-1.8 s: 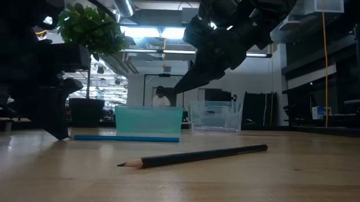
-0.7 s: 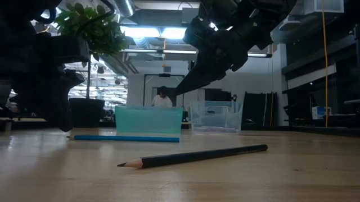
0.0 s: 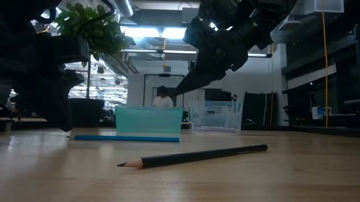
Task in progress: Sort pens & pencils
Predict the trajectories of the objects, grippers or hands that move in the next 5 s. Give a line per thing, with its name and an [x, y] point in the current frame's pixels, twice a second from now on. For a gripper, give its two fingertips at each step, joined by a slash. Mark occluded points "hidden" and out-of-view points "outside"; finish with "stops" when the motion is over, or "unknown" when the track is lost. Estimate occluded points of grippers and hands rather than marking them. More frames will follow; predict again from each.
blue pencil: [124, 138] [124, 138] [124, 138] [120, 133] [117, 142] [117, 142] [117, 142] [120, 138] [127, 128] [125, 128] [114, 136]
robot's left gripper: [70, 131]/[70, 131] [70, 131]/[70, 131] [70, 131]/[70, 131] [70, 136]/[70, 136] [68, 138]/[68, 138] [74, 135]/[74, 135] [88, 131]/[88, 131] [91, 136]/[91, 136] [91, 138]/[91, 138] stops
robot's right gripper: [177, 92]/[175, 94] [177, 92]/[175, 94] [177, 92]/[175, 94] [177, 92]/[175, 94] [177, 91]/[175, 93] [176, 91]/[175, 93] [177, 91]/[175, 93] [177, 91]/[175, 93] [176, 89]/[175, 92] [176, 78]/[176, 89] [147, 104]/[150, 112]

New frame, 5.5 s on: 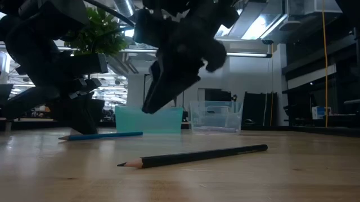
blue pencil: [102, 136] [102, 136] [102, 136] [102, 136] [102, 136] [102, 136] [103, 136] [107, 136] [111, 136] [115, 136] [117, 136]
robot's left gripper: [91, 140]/[91, 140] [89, 140]/[89, 140] [67, 137]/[67, 137] [45, 138]/[45, 138] [25, 121]/[25, 121] [22, 121]/[22, 121] [28, 119]/[28, 119] [32, 117]/[32, 117] [32, 117]/[32, 117] [33, 117]/[33, 117] [58, 105]/[58, 105]
robot's right gripper: [149, 111]/[146, 112] [143, 125]/[137, 122] [137, 115]/[130, 113] [132, 118]/[124, 116] [126, 121]/[119, 120] [122, 137]/[116, 137] [130, 145]/[126, 143] [132, 146]/[131, 145] [130, 142]/[130, 142] [136, 130]/[136, 130] [140, 114]/[140, 114]

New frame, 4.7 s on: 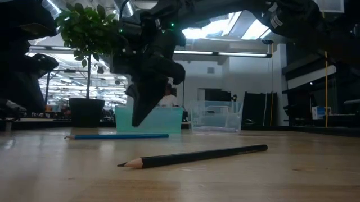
robot's left gripper: [42, 113]/[42, 113] [67, 103]/[67, 103] [70, 109]/[70, 109] [73, 124]/[73, 124] [66, 119]/[66, 119] [80, 118]/[80, 118] [62, 122]/[62, 122] [65, 128]/[65, 128] [71, 125]/[71, 125] [73, 126]/[73, 126] [70, 130]/[70, 130]
robot's right gripper: [137, 126]/[137, 126] [154, 103]/[154, 103] [161, 99]/[161, 100] [131, 70]/[131, 71] [118, 55]/[118, 57] [149, 69]/[149, 70] [152, 76]/[152, 76] [152, 77]/[152, 78] [153, 78]/[153, 78] [154, 81]/[154, 81] [155, 84]/[155, 84]

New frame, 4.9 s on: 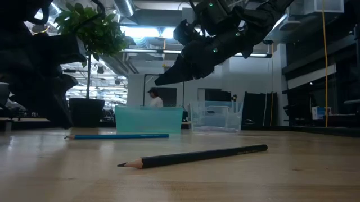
blue pencil: [117, 136] [117, 136] [117, 136] [120, 128] [120, 128] [120, 128] [120, 128] [121, 128] [126, 122] [141, 95] [161, 85]
robot's left gripper: [70, 129]/[70, 129] [69, 135]/[69, 135] [68, 135]/[68, 135] [68, 141]/[68, 141] [67, 142]/[67, 142] [66, 143]/[66, 143] [66, 143]/[66, 143] [66, 143]/[66, 143] [68, 124]/[68, 124] [61, 89]/[61, 89] [62, 89]/[62, 89]
robot's right gripper: [155, 84]/[155, 84] [155, 84]/[155, 84] [155, 84]/[155, 84] [154, 80]/[154, 81] [162, 75]/[160, 80] [152, 103]/[149, 106] [153, 129]/[151, 130] [152, 133]/[152, 133] [154, 133]/[154, 133] [161, 98]/[161, 98] [174, 90]/[174, 89]

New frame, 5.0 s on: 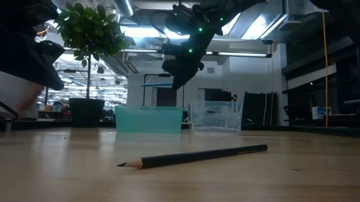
blue pencil: [161, 85] [160, 99] [157, 104] hidden hidden hidden hidden hidden hidden hidden hidden
robot's left gripper: [62, 89]/[62, 89] [62, 90]/[62, 90] [62, 89]/[62, 89] [77, 80]/[77, 80] [104, 70]/[104, 70] [140, 88]/[140, 88] [181, 77]/[181, 77] [175, 102]/[175, 102] [177, 164]/[177, 164] [213, 173]/[213, 173] [181, 167]/[181, 167]
robot's right gripper: [174, 90]/[174, 89] [168, 105]/[169, 105] [164, 109]/[166, 109] [166, 102]/[171, 102] [193, 87]/[195, 88] [229, 59]/[227, 63] [239, 74]/[237, 76] [246, 83]/[243, 85] [244, 81]/[241, 82] stops

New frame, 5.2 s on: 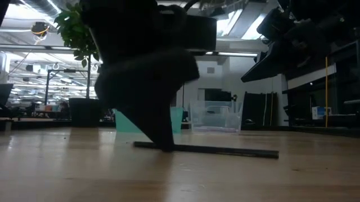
black pencil: [202, 149] [204, 149] [206, 150] [208, 150] [208, 150] [213, 150] [216, 151] [217, 152] [218, 152] [218, 152] [211, 150]
robot's left gripper: [161, 159]/[161, 159] [178, 147]/[178, 147] [189, 146]/[191, 152] [181, 114]/[179, 119] [185, 121]/[179, 125] [191, 138]/[184, 142] [186, 163]/[179, 167] [184, 167]/[180, 171] [178, 174]/[172, 179] [177, 176]/[171, 181] [177, 178]/[176, 179]
robot's right gripper: [245, 79]/[242, 81] [246, 78]/[242, 81] [247, 80]/[243, 82] [250, 84]/[246, 86] [257, 94]/[253, 95] [268, 93]/[262, 96] [269, 92]/[263, 95] [270, 89]/[263, 92] stops

